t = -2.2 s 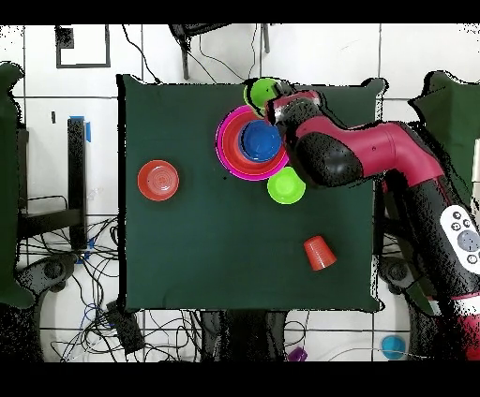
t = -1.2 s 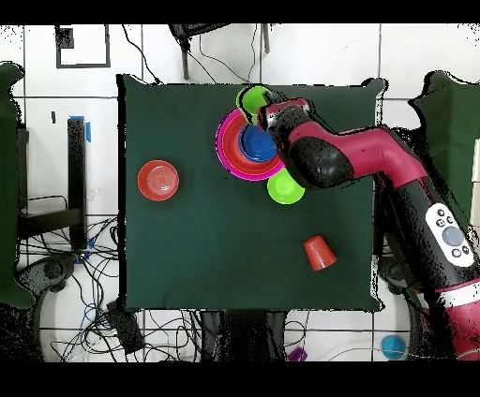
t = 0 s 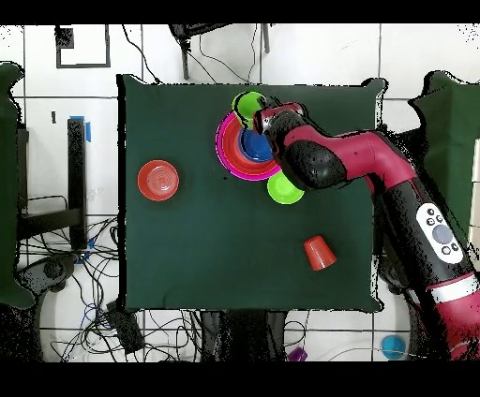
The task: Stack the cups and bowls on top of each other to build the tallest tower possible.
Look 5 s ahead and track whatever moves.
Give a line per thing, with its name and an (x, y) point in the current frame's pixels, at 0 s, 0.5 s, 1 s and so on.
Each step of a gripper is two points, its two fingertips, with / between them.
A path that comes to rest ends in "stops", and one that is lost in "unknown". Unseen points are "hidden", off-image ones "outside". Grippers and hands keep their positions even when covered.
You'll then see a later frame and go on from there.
green cup: (251, 111) (254, 110) (261, 110) (262, 110) (260, 110) (260, 110) (269, 108) stops
gripper: (264, 97)/(264, 97) (269, 97)/(269, 97) (276, 97)/(276, 97) (276, 97)/(276, 97) (274, 97)/(274, 97) (267, 98)/(277, 95) (263, 97)/(279, 93) (263, 97)/(278, 93) (262, 97)/(277, 93) (253, 97)/(268, 93) (221, 107)/(236, 99)

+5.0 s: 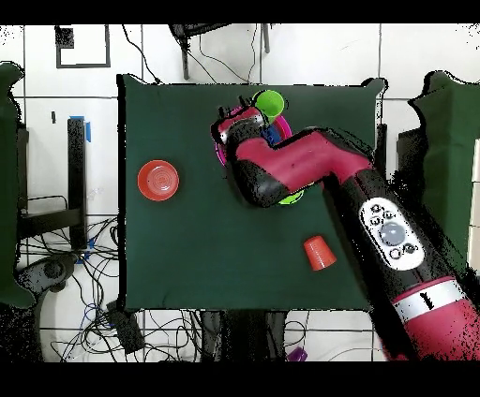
gripper: (222, 106)/(237, 99) (183, 120)/(199, 112) (234, 115)/(253, 110) (237, 115)/(256, 110) (239, 114)/(258, 109) (243, 114)/(262, 109) (227, 118)/(246, 113) (187, 114)/(205, 107) (183, 108)/(201, 99) (212, 105)/(232, 98) (223, 110)/(242, 105)

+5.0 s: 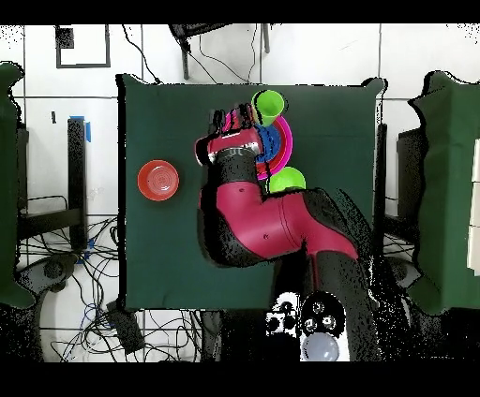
gripper: (223, 110)/(242, 105) (237, 112)/(257, 109) (247, 124)/(265, 124) (226, 132)/(242, 132) (213, 135)/(229, 134) (214, 136)/(231, 136) (239, 124)/(257, 125) (246, 118)/(265, 119) (263, 116)/(282, 118) (244, 116)/(263, 117) (247, 116)/(266, 117)

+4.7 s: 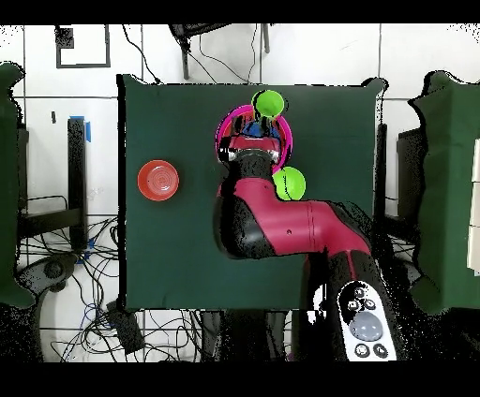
gripper: (245, 116)/(264, 117) (250, 116)/(269, 118) (267, 118)/(285, 118) (275, 120)/(292, 119) (270, 120)/(286, 120) (259, 119)/(274, 118) (262, 109)/(278, 108) (305, 122)/(322, 119) (339, 148)/(356, 145) (346, 163)/(362, 160) (339, 169)/(356, 166)

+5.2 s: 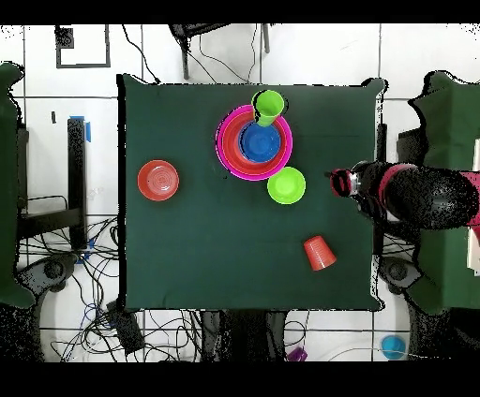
gripper: (334, 174)/(351, 171) (323, 193)/(338, 190) (309, 205)/(324, 201) (304, 207)/(319, 203) (300, 210)/(314, 206) (290, 207)/(303, 205) (286, 203)/(298, 201) (287, 197)/(300, 195) (290, 193)/(302, 191) (293, 189)/(306, 188) (296, 189)/(308, 187)

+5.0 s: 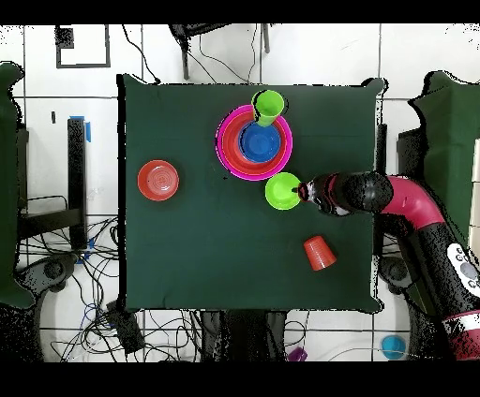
green bowl: (283, 191) (283, 191) (276, 193) (273, 194) (272, 195) (278, 209) (290, 213) (287, 207) (273, 198) (252, 193) (239, 191)
gripper: (296, 189)/(308, 187) (292, 191)/(303, 188) (281, 192)/(291, 189) (285, 190)/(285, 190) (284, 191)/(284, 191) (290, 203)/(290, 203) (307, 205)/(307, 205) (308, 199)/(308, 199) (293, 189)/(293, 189) (270, 181)/(270, 181) (257, 181)/(257, 181)

